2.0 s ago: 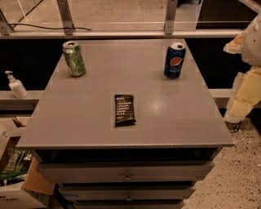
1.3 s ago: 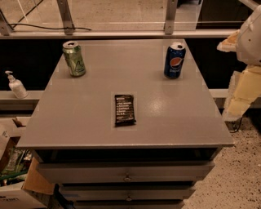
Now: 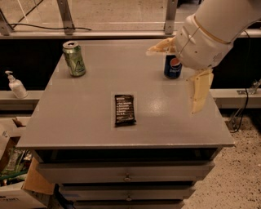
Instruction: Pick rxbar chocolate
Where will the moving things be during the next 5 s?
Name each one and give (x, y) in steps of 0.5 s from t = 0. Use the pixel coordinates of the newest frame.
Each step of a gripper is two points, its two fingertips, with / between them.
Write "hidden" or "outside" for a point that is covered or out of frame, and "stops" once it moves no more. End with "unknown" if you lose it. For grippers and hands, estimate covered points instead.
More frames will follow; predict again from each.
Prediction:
robot gripper: (147, 53)/(193, 113) (133, 59)/(188, 116) (129, 61)/(187, 117) (116, 65)/(179, 110) (98, 73)/(166, 101) (94, 82)/(160, 100) (93, 90)/(157, 102) (95, 96)/(157, 106) (98, 100)/(158, 110) (102, 104)/(156, 113) (113, 109)/(148, 115)

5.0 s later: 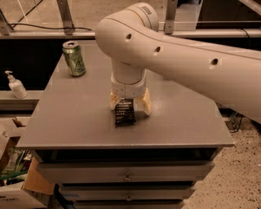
black rxbar chocolate bar: (125, 110) (122, 111) (117, 107) (113, 102) (109, 97) (104, 93) (100, 89) (117, 108) (125, 115) (128, 116) (129, 116)
robot gripper: (113, 109)/(148, 115) (113, 107)/(135, 112) (113, 101)/(128, 106) (112, 94)/(123, 98) (109, 89)/(119, 93) (105, 84)/(115, 88) (101, 80)/(112, 84) (98, 78)/(125, 88) (89, 71)/(139, 90) (77, 63)/(155, 92) (73, 72)/(157, 98)

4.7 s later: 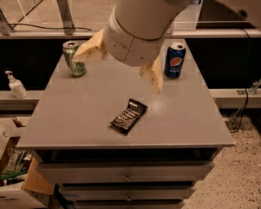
black rxbar chocolate bar: (129, 116) (129, 116) (129, 116) (129, 116) (129, 116) (129, 116) (127, 116) (122, 116) (117, 114) (114, 107) (113, 93)
robot gripper: (73, 60)/(160, 92) (73, 78)/(156, 101) (76, 91)/(154, 109) (79, 101)/(152, 115) (81, 104)/(146, 118) (90, 107)/(151, 121) (102, 111)/(143, 121) (112, 114)/(132, 120) (114, 111)/(127, 115) (116, 103)/(124, 107) (115, 88)/(123, 92)

